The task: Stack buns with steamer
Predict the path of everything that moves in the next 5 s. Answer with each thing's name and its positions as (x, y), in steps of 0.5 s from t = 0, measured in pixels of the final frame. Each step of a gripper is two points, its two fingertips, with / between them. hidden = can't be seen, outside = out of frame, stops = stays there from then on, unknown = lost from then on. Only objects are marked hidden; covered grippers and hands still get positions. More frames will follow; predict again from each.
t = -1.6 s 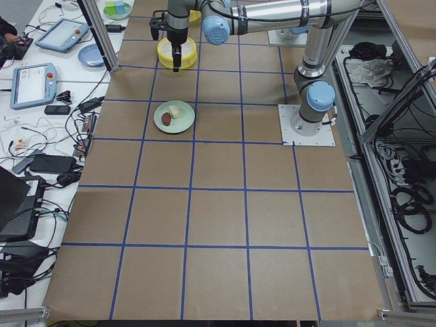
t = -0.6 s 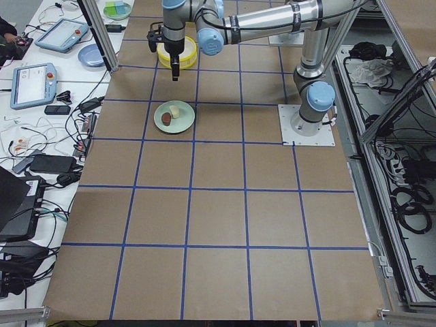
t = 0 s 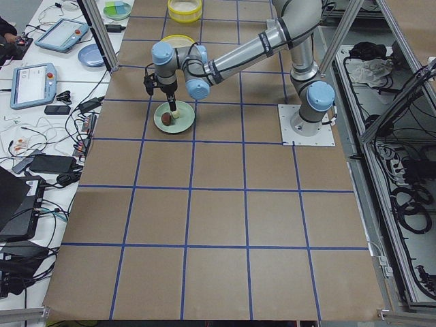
pale cream bun: (174, 111) (174, 111) (174, 111) (174, 99) (172, 72) (172, 59) hidden hidden hidden hidden hidden
yellow steamer tier: (185, 10) (185, 10) (185, 10) (186, 9) (186, 9) (187, 9) (186, 8) (183, 7) (180, 7) (178, 9) (177, 20)
left gripper: (174, 112)/(174, 105) (174, 113)/(174, 106) (174, 114)/(174, 108) (173, 102)/(174, 96) (172, 76)/(173, 70) (174, 59)/(175, 54) (176, 59)/(177, 54) (172, 70)/(173, 65) (168, 82)/(169, 75) (165, 93)/(165, 86) (165, 103)/(165, 96)

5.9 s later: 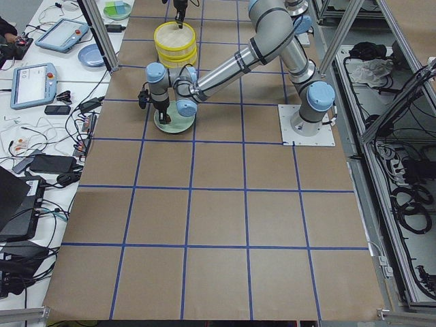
brown bun: (166, 119) (163, 104) (162, 85) (170, 57) (175, 45) (180, 43) stops
left gripper: (164, 123)/(165, 116) (161, 108)/(162, 101) (162, 89)/(162, 83) (169, 61)/(170, 56) (175, 49)/(175, 43) (179, 47)/(180, 41) (180, 42)/(181, 36) (182, 44)/(182, 38) (184, 53)/(184, 47) (185, 62)/(186, 56) (187, 67)/(187, 61)
right gripper: (181, 28)/(181, 25) (181, 29)/(181, 26) (181, 30)/(181, 27) (182, 29)/(182, 25) (183, 24)/(183, 20) (184, 16)/(184, 12) outside outside outside outside outside

